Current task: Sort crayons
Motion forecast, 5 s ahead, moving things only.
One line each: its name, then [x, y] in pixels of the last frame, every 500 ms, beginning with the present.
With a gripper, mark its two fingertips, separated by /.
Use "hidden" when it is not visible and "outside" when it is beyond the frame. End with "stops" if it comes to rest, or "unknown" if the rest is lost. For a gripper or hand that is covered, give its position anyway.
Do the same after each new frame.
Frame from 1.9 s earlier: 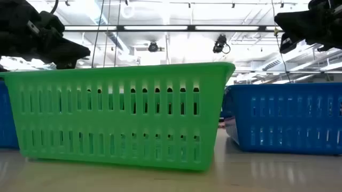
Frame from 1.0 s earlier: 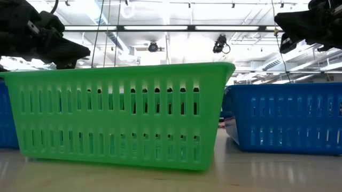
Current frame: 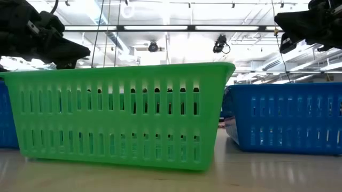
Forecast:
robot's left gripper: [89, 53]/[87, 50] [89, 53]/[87, 50] [94, 35]/[93, 32] [94, 34]/[93, 31] [99, 44]/[99, 42] [103, 46]/[103, 45] [113, 40]/[115, 37] [118, 45]/[120, 43] [126, 42]/[128, 41] stops
robot's right gripper: [275, 18]/[273, 19] [275, 18]/[273, 19] outside [266, 17]/[266, 19] [249, 30]/[249, 31] [220, 41]/[221, 42] [220, 74]/[222, 75] [258, 92]/[259, 92] [288, 93]/[287, 93] [301, 101]/[300, 101] [317, 126]/[315, 126]

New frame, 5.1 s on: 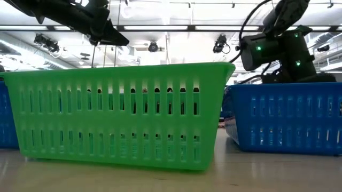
grey crayon: hidden hidden hidden hidden hidden hidden hidden [164, 55] [129, 52] [108, 66] hidden
robot's left gripper: [126, 44]/[128, 42] [126, 44]/[128, 42] [126, 44]/[128, 43] [126, 44]/[128, 43] [126, 45]/[128, 44] [125, 46]/[127, 45] [124, 49]/[126, 48] [118, 42]/[119, 41] [114, 48]/[114, 46] [110, 41]/[109, 38] [110, 42]/[109, 38]
robot's right gripper: [320, 128]/[318, 128] [313, 124]/[311, 123] [310, 130]/[309, 129] [311, 134]/[311, 134] [301, 118]/[301, 118] [261, 77]/[261, 77] [230, 71]/[230, 71] [179, 61]/[179, 61] [144, 59]/[144, 60] [123, 78]/[123, 78] [166, 93]/[166, 93]

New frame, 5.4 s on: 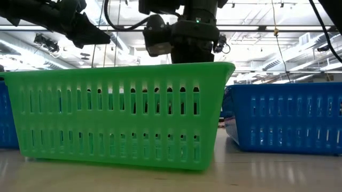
robot's right gripper: [184, 108]/[184, 108] [190, 120]/[190, 120] [185, 105]/[185, 107] [181, 77]/[182, 79] [201, 61]/[202, 63] [245, 100]/[246, 100] [268, 113]/[267, 112] [264, 104]/[263, 104] [270, 117]/[269, 116] [278, 124]/[277, 124] [281, 127]/[280, 126]

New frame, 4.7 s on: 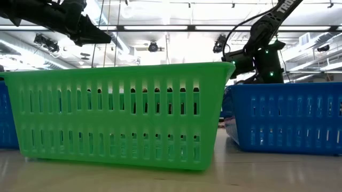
robot's left gripper: [110, 41]/[111, 39] [110, 41]/[111, 39] [110, 41]/[111, 39] [110, 41]/[111, 39] [110, 41]/[111, 39] [110, 41]/[111, 38] [110, 41]/[111, 38] [110, 41]/[111, 38] [109, 42]/[109, 42] [119, 28]/[121, 28] [125, 36]/[128, 37]
robot's right gripper: [281, 127]/[279, 126] [285, 131]/[284, 131] [268, 124]/[268, 124] [257, 110]/[256, 110] [233, 90]/[233, 90] [186, 61]/[186, 62] [184, 89]/[184, 90] [188, 87]/[187, 92] [178, 68]/[178, 70] [205, 89]/[205, 90] [204, 97]/[203, 97]

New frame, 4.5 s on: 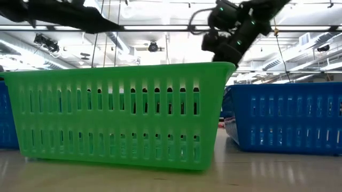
robot's left gripper: [119, 28]/[121, 28] [125, 36]/[128, 37] [123, 40]/[126, 40] [125, 47]/[128, 46] [127, 49]/[130, 46] [123, 55]/[125, 51] stops
robot's right gripper: [205, 89]/[205, 90] [204, 97]/[203, 97] [200, 92]/[200, 93] [209, 90]/[211, 90] [232, 86]/[235, 87] [240, 84]/[242, 85] [244, 107]/[245, 106] [202, 115]/[202, 114] [196, 122]/[195, 121] [195, 125]/[194, 124] [197, 129]/[196, 129]

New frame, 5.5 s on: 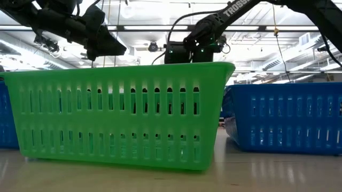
robot's right gripper: [194, 122]/[194, 122] [174, 89]/[174, 90] [152, 64]/[152, 64] [152, 95]/[152, 95] [147, 87]/[150, 91] [189, 75]/[190, 76] [246, 106]/[246, 106] [277, 123]/[277, 121] [281, 123]/[280, 121] [292, 130]/[291, 129] [291, 131]/[290, 131]

